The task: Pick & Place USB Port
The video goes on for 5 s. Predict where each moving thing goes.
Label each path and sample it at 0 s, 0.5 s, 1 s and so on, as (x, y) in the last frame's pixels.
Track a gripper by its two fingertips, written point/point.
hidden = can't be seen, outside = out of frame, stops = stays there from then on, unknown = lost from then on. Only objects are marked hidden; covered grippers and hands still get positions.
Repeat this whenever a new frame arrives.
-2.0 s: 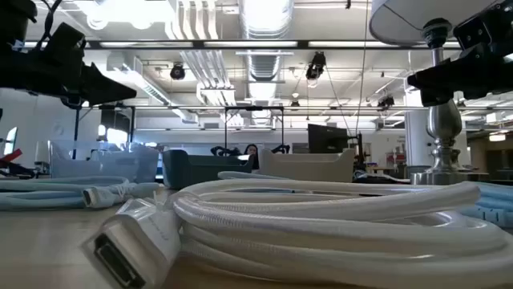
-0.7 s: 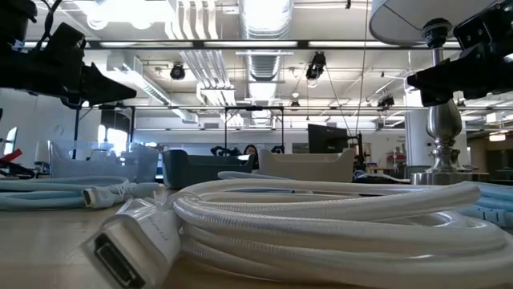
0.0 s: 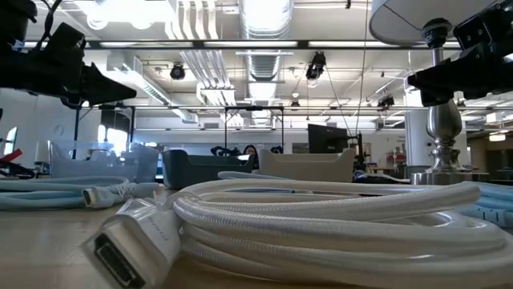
light blue coiled cable: (68, 193) (68, 193) (68, 193) (68, 193) (68, 193) (68, 193) (68, 194) (69, 194) (70, 194) (104, 166) (159, 118)
robot's left gripper: (131, 100)/(132, 99) (131, 100)/(132, 99) (131, 100)/(132, 99) (131, 99)/(132, 99) (131, 99)/(132, 99) (133, 91)/(134, 89) (145, 41)/(144, 34) (154, 109)/(147, 105) (136, 176)/(125, 179) (120, 203)/(112, 207) (192, 123)/(191, 123)
robot's right gripper: (416, 78)/(410, 81) (417, 78)/(409, 81) (416, 79)/(410, 81) (416, 77)/(410, 82) (409, 66)/(405, 70) (394, 59)/(391, 65) (381, 30)/(376, 43) (349, 32)/(348, 43) (340, 52)/(341, 59) (341, 53)/(342, 60) (343, 61)/(344, 69)

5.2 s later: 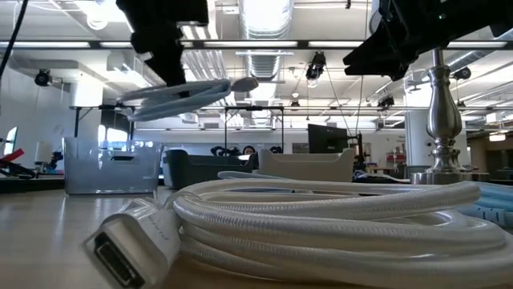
light blue coiled cable: (181, 99) (149, 116) (130, 133) (130, 151) (131, 162) stops
light blue coiled cable: (263, 184) (263, 184) (263, 184) (263, 184) (263, 184) (263, 184) (263, 184) (263, 184) (263, 184) (262, 184) (248, 149)
clear plastic bin: (112, 166) (113, 166) (115, 166) (120, 166) (125, 166) (132, 166) stops
robot's left gripper: (186, 93)/(186, 93) (157, 81)/(157, 83) (129, 130)/(129, 133) (128, 144)/(129, 150) (154, 120)/(157, 131) (159, 120)/(162, 129) (242, 96)/(248, 90) (254, 151)/(261, 151) (251, 183)/(259, 186) (248, 198)/(252, 200) (249, 159)/(250, 159)
robot's right gripper: (344, 63)/(346, 72) (349, 74)/(350, 83) (347, 71)/(349, 80) (347, 70)/(348, 78) (347, 70)/(349, 80) (349, 76)/(351, 85) (349, 76)/(351, 85) (349, 76)/(351, 85) (350, 76)/(352, 86) (347, 82)/(346, 94) (330, 99)/(329, 109)

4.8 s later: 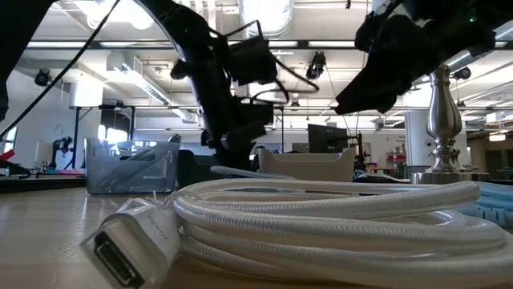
light blue coiled cable: (258, 180) (232, 102) (178, 56) (146, 103) (138, 143) (133, 156) stops
light blue coiled cable: (477, 205) (477, 205) (477, 205) (477, 205) (477, 205) (477, 205) (477, 205) (477, 205) (477, 206) (477, 206) (473, 178)
robot's left gripper: (248, 186)/(249, 186) (229, 112)/(230, 111) (178, 62)/(179, 62) (141, 102)/(143, 102) (125, 143)/(127, 143) (122, 145)/(129, 147) (146, 111)/(155, 111) (155, 101)/(163, 100) stops
robot's right gripper: (337, 102)/(335, 112) (332, 97)/(331, 106) (335, 101)/(333, 110) (335, 102)/(333, 110) (333, 98)/(331, 106) (333, 98)/(331, 106) (347, 95)/(341, 107) (480, 126)/(439, 140) (510, 193)/(454, 193) outside/(467, 224) (470, 185)/(468, 185)

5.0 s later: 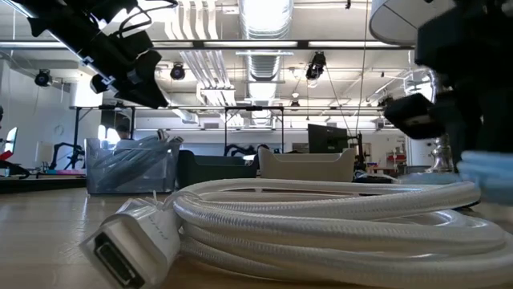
light blue coiled cable: (473, 178) (373, 107) (312, 87) (299, 93) (300, 94) (302, 95) (300, 92) (297, 88) (295, 87) (289, 103) (282, 111)
robot's left gripper: (157, 103)/(165, 101) (177, 89)/(184, 82) (219, 77)/(223, 65) (248, 98)/(253, 83) (268, 82)/(270, 66) (265, 81)/(268, 66) (268, 79)/(271, 64) (269, 76)/(272, 61) (272, 70)/(275, 55) (266, 89)/(267, 86) (259, 93)/(260, 90)
robot's right gripper: (470, 185)/(468, 185) (352, 82)/(351, 81) (309, 63)/(309, 63) (302, 80)/(303, 80) (303, 80)/(303, 80) (305, 82)/(306, 81) (304, 80)/(305, 79) (301, 74)/(302, 74) (299, 72)/(300, 72) (301, 85)/(304, 84) (302, 90)/(306, 88)

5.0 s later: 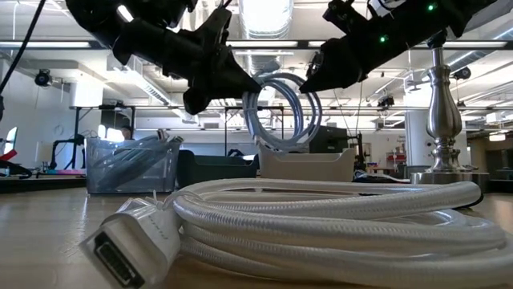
light blue coiled cable: (282, 111) (265, 110) (188, 77) (131, 120) (130, 129) (131, 133) (134, 144) stops
robot's left gripper: (259, 93)/(260, 90) (244, 86)/(246, 83) (169, 54)/(171, 52) (123, 93)/(126, 92) (123, 101)/(127, 100) (131, 107)/(134, 106) (137, 129)/(145, 129) (146, 113)/(159, 112) (188, 82)/(198, 76) stops
robot's right gripper: (302, 90)/(306, 88) (318, 80)/(322, 78) (327, 76)/(331, 75) (327, 77)/(331, 77) (327, 77)/(331, 76) (327, 77)/(330, 76) (327, 77)/(330, 76) (326, 77)/(331, 76) (324, 77)/(325, 78) (335, 90)/(330, 99) (316, 162)/(302, 172)

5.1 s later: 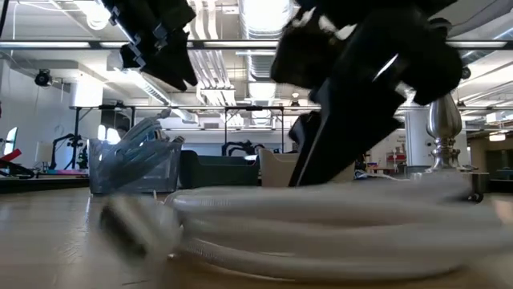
white braided coiled cable: (314, 230) (319, 223) (307, 170) (296, 98) (308, 137) (308, 154) (309, 165) stops
robot's left gripper: (186, 87)/(196, 82) (172, 111)/(182, 109) (185, 105)/(195, 99) (186, 104)/(196, 98) (187, 103)/(197, 97) (188, 103)/(198, 97) (189, 102)/(199, 96) (192, 101)/(200, 93) (174, 92)/(169, 81) (5, 129)/outside outside
robot's right gripper: (304, 190)/(293, 196) (293, 216)/(287, 211) (285, 149)/(284, 148) (309, 70)/(309, 68) (321, 123)/(322, 121) (324, 135)/(325, 134) (319, 141)/(325, 136) (314, 121)/(320, 115) (302, 104)/(308, 100) (300, 100)/(305, 97) (299, 100)/(305, 97)

